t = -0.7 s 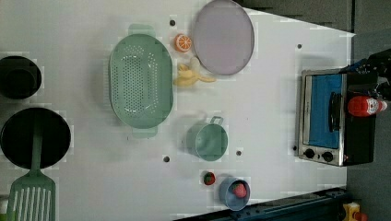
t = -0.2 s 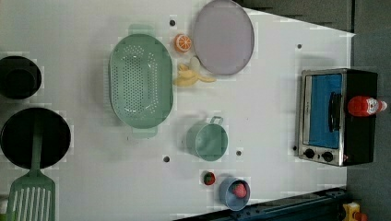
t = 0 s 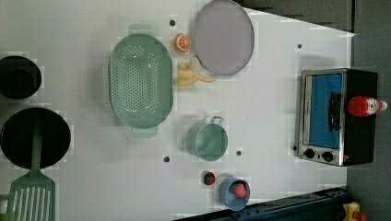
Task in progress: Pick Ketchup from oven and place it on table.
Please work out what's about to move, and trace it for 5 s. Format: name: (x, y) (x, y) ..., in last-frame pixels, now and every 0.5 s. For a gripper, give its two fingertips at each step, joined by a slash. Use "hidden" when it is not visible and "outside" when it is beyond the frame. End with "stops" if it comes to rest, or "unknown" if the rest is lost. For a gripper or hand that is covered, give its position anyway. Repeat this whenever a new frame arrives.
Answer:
red ketchup bottle: (366, 106) (366, 106) (366, 106) (367, 105) (368, 104) (370, 107) (377, 103) (385, 97) (367, 88) (315, 92) (280, 105)
black robot gripper: outside outside outside outside (367, 90)/(371, 119) (364, 95)/(366, 118) (374, 92)/(376, 114) outside outside (298, 97)/(318, 112) (264, 109)/(283, 122)

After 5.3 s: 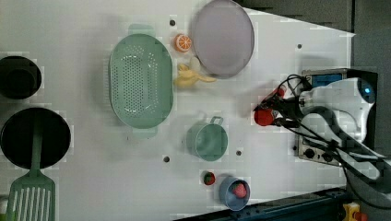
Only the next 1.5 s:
black robot gripper: (254, 110)/(272, 124) (253, 102)/(268, 121) (289, 79)/(305, 102) (352, 54)/(361, 83)

